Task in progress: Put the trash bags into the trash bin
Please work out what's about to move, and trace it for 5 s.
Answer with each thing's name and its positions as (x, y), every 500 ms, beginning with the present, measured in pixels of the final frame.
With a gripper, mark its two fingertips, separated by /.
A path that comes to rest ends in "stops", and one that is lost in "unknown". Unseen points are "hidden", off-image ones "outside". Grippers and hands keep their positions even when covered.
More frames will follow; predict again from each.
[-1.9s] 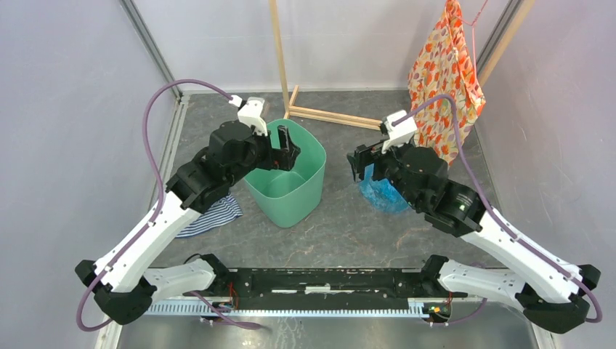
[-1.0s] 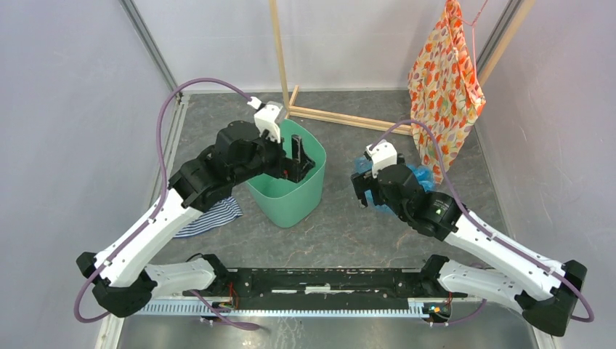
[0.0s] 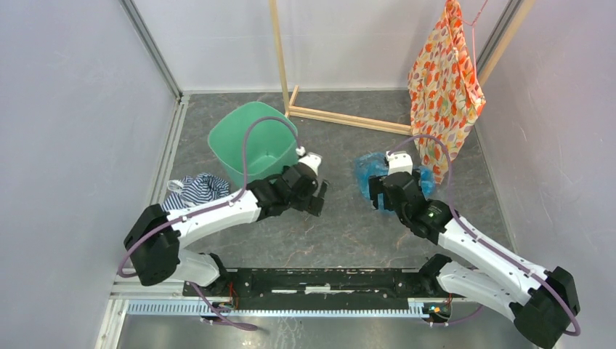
green trash bin: (252, 147) (222, 128) stops
blue plastic trash bag: (391, 182) (391, 182) (388, 181) (389, 179) (387, 181) (368, 183) (343, 187) (326, 193) stops
robot's left gripper: (297, 194)/(321, 204) (273, 172)/(297, 173) (287, 166)/(311, 167) (282, 181)/(305, 181) (279, 193)/(302, 193) (275, 195)/(298, 193) (274, 193)/(296, 191) (277, 194)/(296, 191) (281, 201)/(299, 196) (287, 189)/(287, 189) (285, 179)/(285, 179)
robot's right gripper: (374, 194)/(402, 189) (365, 188)/(391, 183) (359, 184)/(370, 182) (334, 204)/(335, 203) (349, 179)/(371, 175) (347, 167)/(348, 167) (310, 193)/(320, 189) (315, 184)/(335, 171) (337, 163)/(358, 151) (358, 175)/(358, 175) (370, 178)/(379, 175)

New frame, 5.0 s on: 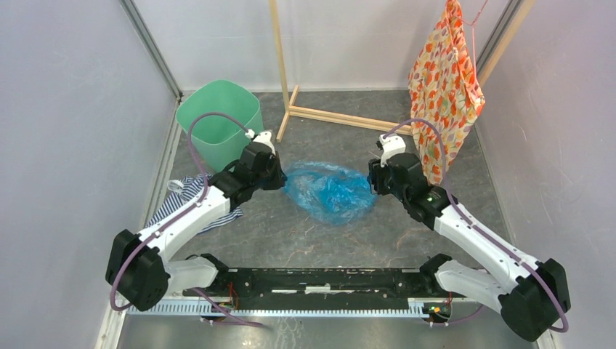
robot's left gripper: (286, 178)/(286, 178) (296, 183)/(296, 183) (290, 203)/(290, 203) (286, 206)/(286, 206) (279, 205)/(279, 205) (283, 205)/(283, 205) (284, 205)/(284, 205) (282, 204)/(282, 204) (278, 197)/(278, 197) (282, 184)/(282, 184) (288, 171)/(288, 171)
robot's right gripper: (368, 178)/(380, 175) (335, 187)/(353, 179) (319, 196)/(337, 188) (321, 194)/(322, 193) (327, 194)/(327, 194) (311, 185)/(321, 180) (311, 188)/(325, 182) (316, 184)/(316, 184) (323, 208)/(323, 208) (347, 234)/(347, 234) (329, 211)/(340, 197)

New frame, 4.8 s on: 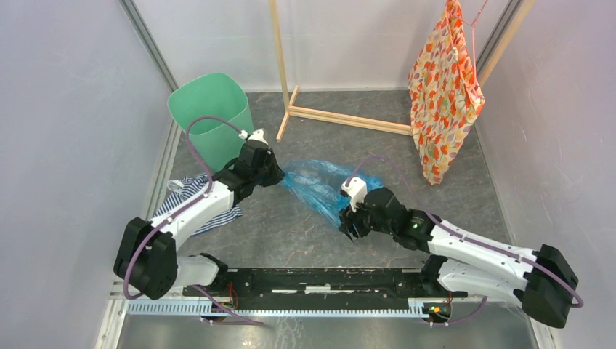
blue plastic trash bag: (330, 191) (333, 193) (335, 196) (336, 194) (339, 193) (337, 190) (340, 179) (336, 184) (333, 190) stops
robot's left gripper: (284, 174)/(284, 174) (292, 172)/(292, 172) (294, 169)/(294, 169) (299, 163)/(299, 163) (305, 160)/(305, 160) (306, 154)/(306, 154) (312, 131)/(312, 131) (295, 136)/(313, 134) (280, 172)/(298, 168) (294, 178)/(307, 173) (300, 181)/(307, 179)
robot's right gripper: (339, 228)/(350, 216) (319, 192)/(329, 181) (322, 189)/(332, 179) (319, 191)/(330, 180) (321, 183)/(333, 174) (325, 181)/(326, 180) (323, 167)/(323, 167) (324, 190)/(324, 190) (317, 196)/(317, 196) (313, 202)/(313, 202) (307, 199)/(307, 199)

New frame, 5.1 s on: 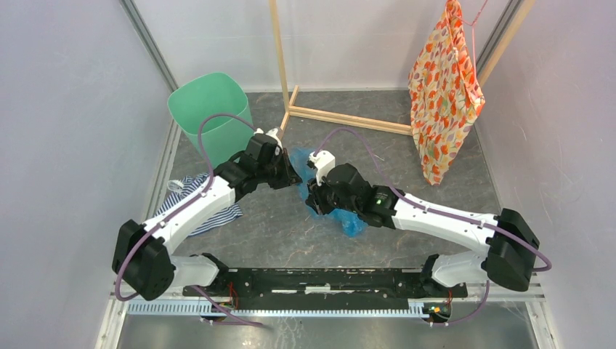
blue plastic trash bag: (328, 192) (325, 189) (323, 188) (325, 188) (326, 183) (325, 155) (329, 89) (343, 125) (329, 168) (308, 181) (295, 175)
robot's left gripper: (301, 181)/(301, 181) (298, 178)/(298, 178) (297, 178)/(297, 178) (297, 179)/(297, 179) (296, 178)/(296, 178) (286, 147)/(286, 147) (309, 77)/(309, 77) (305, 111)/(305, 111) (296, 141)/(296, 141) (291, 128)/(291, 128) (304, 123)/(304, 123)
robot's right gripper: (306, 202)/(312, 197) (334, 212)/(344, 205) (341, 216)/(355, 208) (335, 216)/(350, 208) (345, 206)/(346, 206) (369, 153)/(369, 153) (362, 66)/(362, 66) (360, 140)/(360, 140) (370, 152)/(370, 152) (367, 166)/(388, 156) (340, 174)/(357, 158)

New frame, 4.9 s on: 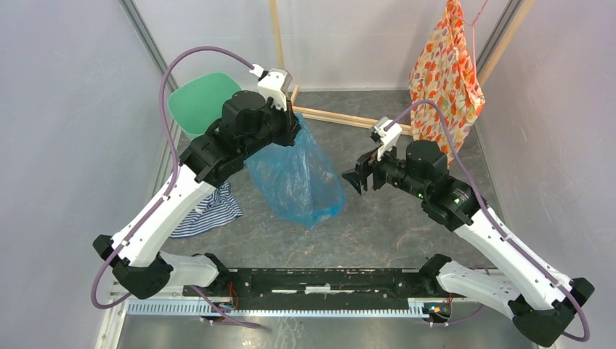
blue plastic trash bag: (295, 175) (293, 172) (300, 172) (306, 173) (304, 176) (303, 174) (309, 165) (319, 154) (331, 133) (349, 78) (329, 155)
robot's left gripper: (303, 123)/(303, 123) (309, 122)/(309, 122) (309, 121)/(309, 121) (276, 137)/(300, 141) (256, 175)/(279, 174) (249, 202)/(270, 197) (254, 211)/(270, 205) (266, 205)/(277, 200) (273, 104)/(273, 104) (280, 132)/(280, 132) (271, 141)/(271, 141)
robot's right gripper: (342, 174)/(359, 157) (327, 175)/(342, 155) (323, 168)/(323, 168) (326, 156)/(326, 156) (319, 146)/(319, 146) (319, 131)/(319, 131) (328, 124)/(328, 124) (343, 125)/(343, 125) (383, 68)/(383, 68) (369, 148)/(369, 148) (390, 124)/(390, 124)

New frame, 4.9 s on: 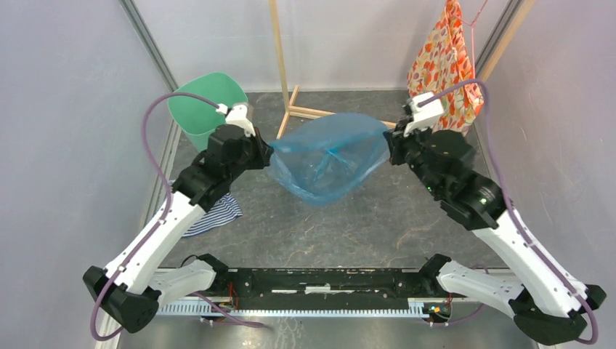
green trash bin: (214, 121) (214, 121) (214, 121) (214, 121) (213, 123) (210, 131) (233, 146) (272, 163) (295, 169) stops
blue plastic trash bag: (328, 157) (332, 142) (355, 153) (376, 170) (384, 179) (376, 181) (368, 170) (394, 140) (414, 120) (421, 117) (425, 123)
robot's left gripper: (272, 149)/(272, 149) (263, 124)/(277, 123) (237, 108)/(263, 103) (225, 110)/(249, 107) (232, 118)/(250, 116) (242, 117)/(247, 117) (260, 121)/(260, 121) (304, 140)/(304, 140) (326, 144)/(330, 144) (326, 137)/(340, 137) (284, 126)/(299, 127)
robot's right gripper: (385, 131)/(385, 131) (388, 120)/(388, 120) (392, 110)/(392, 110) (392, 111)/(392, 111) (389, 113)/(389, 113) (386, 113)/(386, 113) (395, 102)/(395, 102) (451, 79)/(451, 79) (481, 66)/(481, 66) (482, 52)/(482, 52) (494, 29)/(494, 29)

